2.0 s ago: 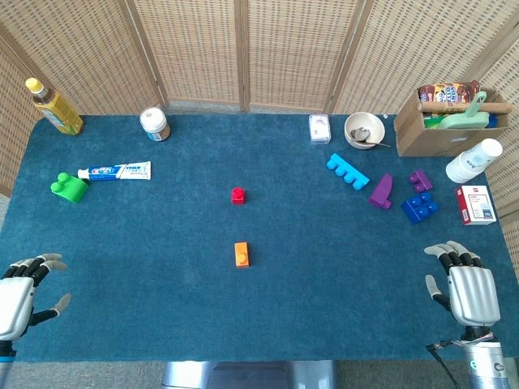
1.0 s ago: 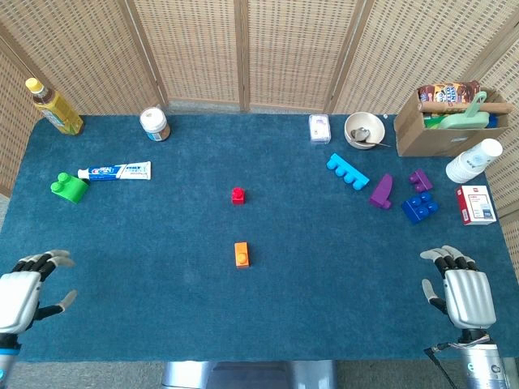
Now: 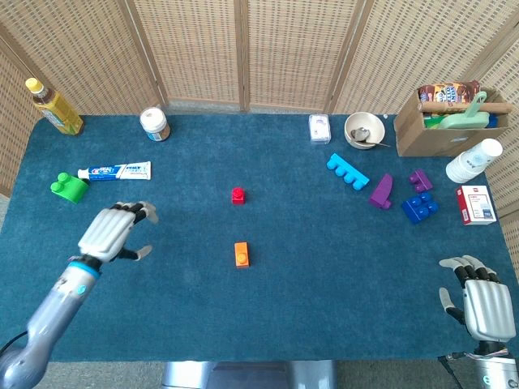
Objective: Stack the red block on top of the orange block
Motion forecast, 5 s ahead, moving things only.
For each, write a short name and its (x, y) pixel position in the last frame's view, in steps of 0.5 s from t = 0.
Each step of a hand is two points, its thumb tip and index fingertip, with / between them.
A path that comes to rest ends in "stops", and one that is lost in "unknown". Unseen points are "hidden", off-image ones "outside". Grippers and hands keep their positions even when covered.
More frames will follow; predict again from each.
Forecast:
red block: (238, 196) (238, 196) (238, 196) (238, 196) (238, 196) (238, 196) (238, 197) (237, 196) (239, 195) (218, 207) (221, 213)
left robot hand: (150, 248)/(157, 221) (185, 221)/(191, 191) (213, 210)/(219, 182) (231, 207)/(238, 180) (234, 207)/(240, 182) (235, 207)/(241, 183) (237, 207)/(241, 187) (237, 205)/(240, 188) (239, 204)/(242, 188) (218, 216)/(221, 199) (219, 222)/(224, 205)
right robot hand: (443, 289)/(440, 263) (449, 292)/(448, 265) (460, 293)/(460, 266) (470, 294)/(471, 267) (472, 295)/(473, 268) (475, 297)/(477, 271) (478, 298)/(480, 272) (480, 300)/(482, 274) (474, 297)/(475, 271) (458, 292)/(458, 266) (458, 293)/(458, 266)

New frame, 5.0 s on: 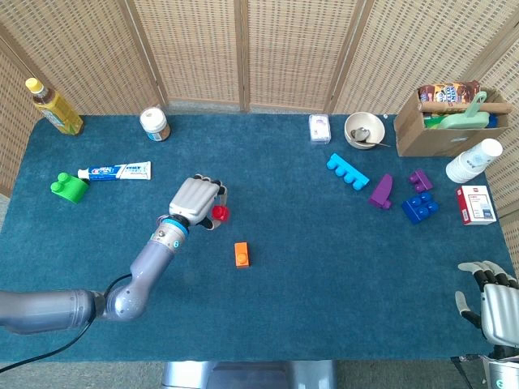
red block: (221, 213) (228, 228) (225, 239) (225, 241) (229, 249) (229, 252) (230, 254) (233, 257) (235, 257) stops
left robot hand: (219, 222)/(224, 205) (224, 237)/(233, 220) (220, 247)/(230, 232) (221, 249)/(230, 233) (225, 257)/(234, 241) (225, 261)/(233, 244) (227, 263)/(234, 246) (231, 266)/(236, 248) stops
right robot hand: (458, 293)/(458, 266) (459, 293)/(459, 267) (458, 293)/(458, 267) (459, 293)/(459, 267) (461, 294)/(461, 268) (463, 294)/(463, 268) (465, 295)/(465, 269) (467, 297)/(468, 271) (470, 298)/(472, 272) (473, 300)/(475, 274) (474, 300)/(476, 274)

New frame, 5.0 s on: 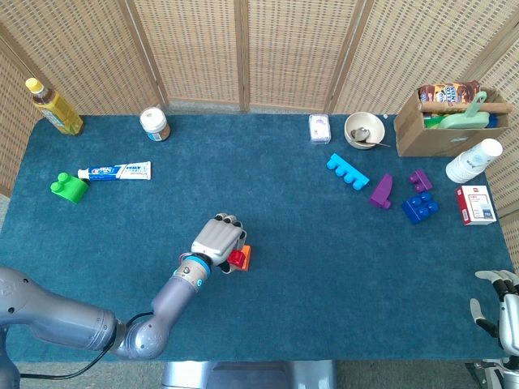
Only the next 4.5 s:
left robot hand: (234, 267)/(239, 250) (234, 267)/(240, 250) (234, 267)/(240, 250) (234, 267)/(240, 250) (234, 266)/(242, 247) (231, 263)/(248, 230) (201, 250)/(214, 217) (152, 248)/(160, 215) (97, 256)/(98, 224) (66, 275)/(65, 244)
right robot hand: (474, 300)/(476, 274) (474, 300)/(477, 274) (475, 300)/(477, 274) (475, 301)/(478, 275) (475, 301)/(478, 275) (472, 299)/(475, 273) (465, 289)/(467, 263) (457, 278)/(458, 253) (450, 275)/(453, 249) (441, 277)/(441, 251)

